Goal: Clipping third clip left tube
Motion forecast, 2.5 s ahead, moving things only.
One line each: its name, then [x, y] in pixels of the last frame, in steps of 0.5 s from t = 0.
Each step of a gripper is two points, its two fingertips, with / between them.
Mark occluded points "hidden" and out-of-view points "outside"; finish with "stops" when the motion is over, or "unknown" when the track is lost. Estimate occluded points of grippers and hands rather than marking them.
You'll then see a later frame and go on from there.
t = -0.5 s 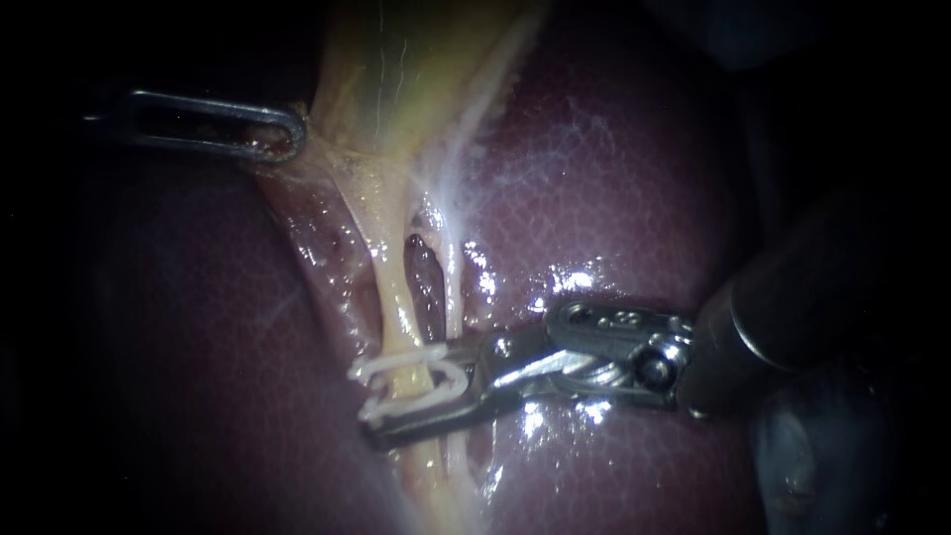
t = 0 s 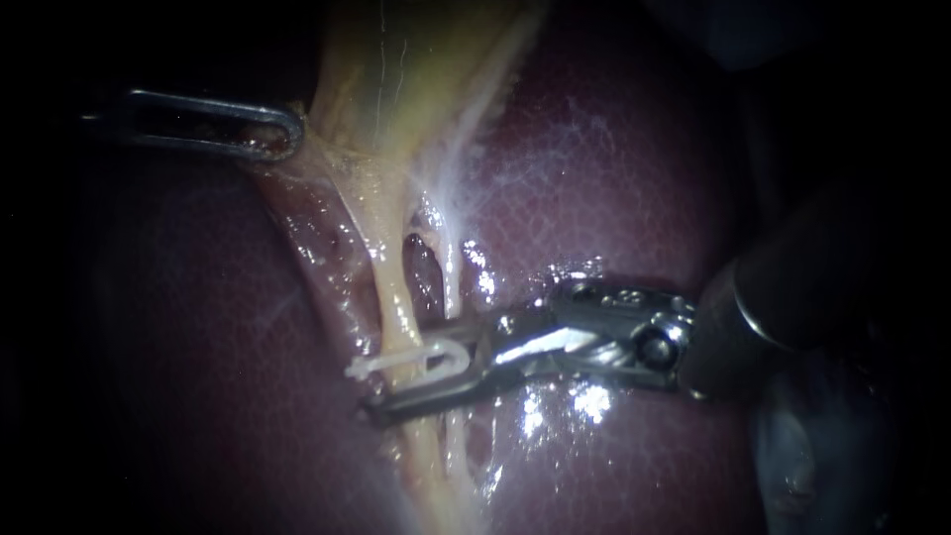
white surgical clip: [416, 367] [397, 293] [374, 276] [376, 253] stops
right gripper: [363, 413]/[352, 358] [345, 337]/[351, 282] [322, 315]/[328, 260] [320, 284]/[323, 243] [321, 271]/[325, 244] [319, 265]/[324, 245]

